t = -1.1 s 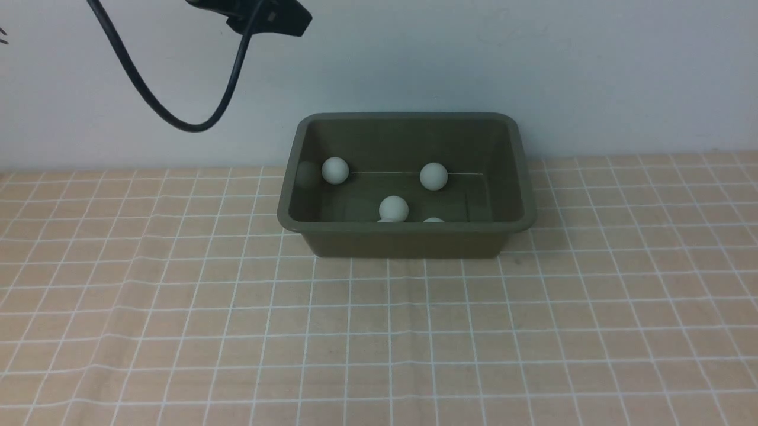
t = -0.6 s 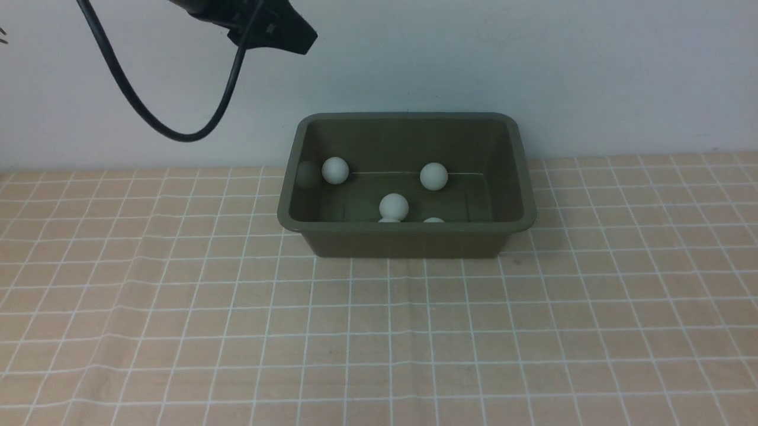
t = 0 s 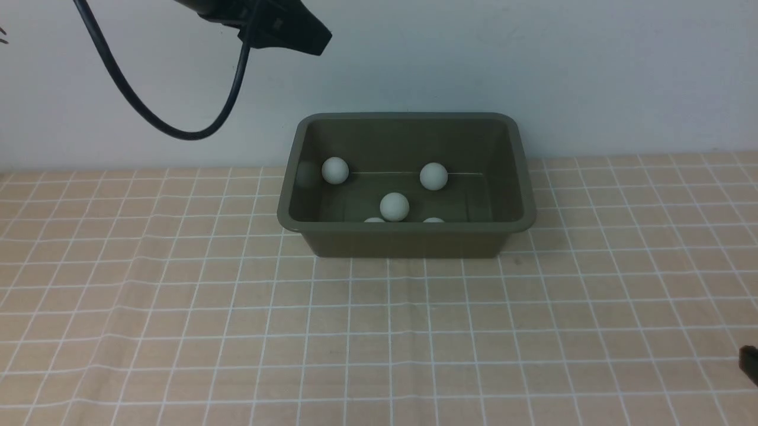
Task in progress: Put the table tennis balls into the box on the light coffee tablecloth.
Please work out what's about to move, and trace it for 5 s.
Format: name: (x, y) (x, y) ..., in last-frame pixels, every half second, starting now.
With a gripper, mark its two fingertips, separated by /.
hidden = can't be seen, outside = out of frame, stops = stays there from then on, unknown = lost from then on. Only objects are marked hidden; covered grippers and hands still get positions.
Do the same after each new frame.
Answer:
robot's left gripper: (295, 22)/(316, 39) (303, 27)/(323, 42) (306, 29)/(321, 40) (306, 34)/(321, 45) (306, 34)/(321, 45) (315, 28)/(329, 38) (320, 24)/(335, 34) outside/(296, 2) (104, 0)/(136, 19) (55, 288)/(87, 294) (6, 358)/(45, 363)
robot's right gripper: outside (743, 356)/outside outside outside outside stops

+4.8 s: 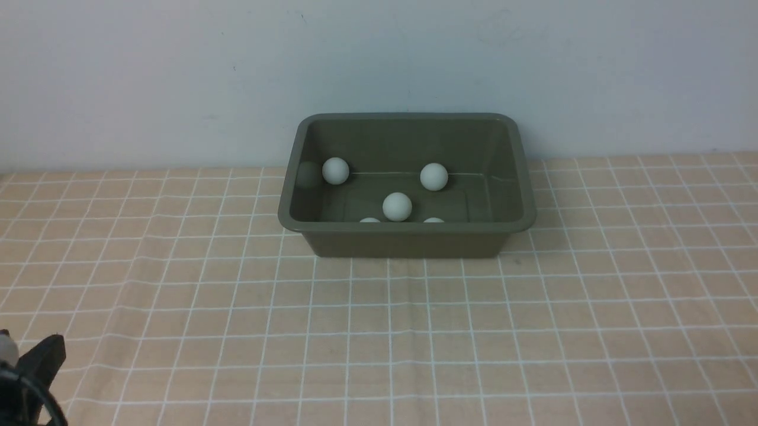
robot's left gripper: (13, 343)/(51, 347) (7, 359)/(46, 365) outside/(24, 415) outside outside stops

